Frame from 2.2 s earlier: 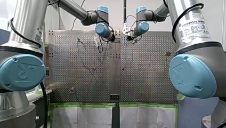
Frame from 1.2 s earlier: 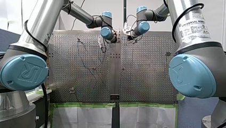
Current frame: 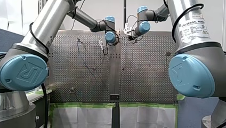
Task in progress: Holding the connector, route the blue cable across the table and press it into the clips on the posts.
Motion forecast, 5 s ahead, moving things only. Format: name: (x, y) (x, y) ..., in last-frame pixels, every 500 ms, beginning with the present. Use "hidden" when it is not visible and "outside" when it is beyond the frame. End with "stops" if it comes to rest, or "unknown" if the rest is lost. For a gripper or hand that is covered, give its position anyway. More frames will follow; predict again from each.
robot's left gripper: (115, 41) (115, 41) (115, 41) (114, 39) (115, 39) (115, 40) (115, 39) (115, 38) (116, 41) (117, 48) (117, 58)
robot's right gripper: (129, 38) (130, 38) (130, 38) (130, 38) (130, 38) (130, 38) (130, 38) (130, 38) (130, 41) (130, 47) (132, 52)

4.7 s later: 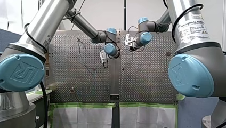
blue cable: (93, 70) (94, 70) (95, 69) (96, 69) (96, 69) stops
robot's left gripper: (118, 54) (117, 59) (118, 68) (120, 69) (119, 69) (117, 68) (118, 71) (116, 69) (117, 70) (116, 71) (116, 67)
robot's right gripper: (131, 49) (132, 55) (133, 65) (136, 67) (138, 68) (141, 68) (141, 67) (144, 67) (146, 67) stops

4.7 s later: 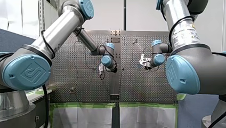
robot's left gripper: (116, 69) (118, 66) (125, 63) (131, 68) (132, 74) (133, 73) (135, 68) (134, 66) (135, 72) (134, 71) (134, 69)
robot's right gripper: (146, 67) (147, 67) (150, 68) (151, 68) stops

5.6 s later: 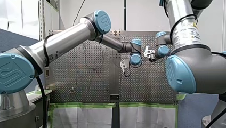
blue cable: (100, 64) (100, 63) (100, 61) (100, 60) stops
robot's left gripper: (134, 62) (134, 57) (135, 52) (135, 48) (134, 45) (132, 44) (132, 45) (133, 42) (138, 43) (137, 45) (136, 43)
robot's right gripper: (151, 60) (150, 54) (150, 48) (150, 42) (149, 39) (147, 38) (146, 38) (146, 37) (147, 39) (146, 39) (147, 35)

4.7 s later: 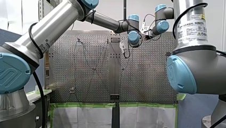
robot's left gripper: (136, 43) (137, 43) (133, 42) (131, 45) (131, 45) (131, 45) (133, 41) (130, 38) (125, 31) (124, 40) (121, 55)

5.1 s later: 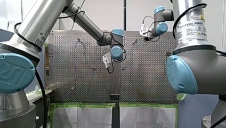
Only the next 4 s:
robot's left gripper: (120, 56) (118, 61) (116, 65) (112, 69) (109, 73) (105, 76) stops

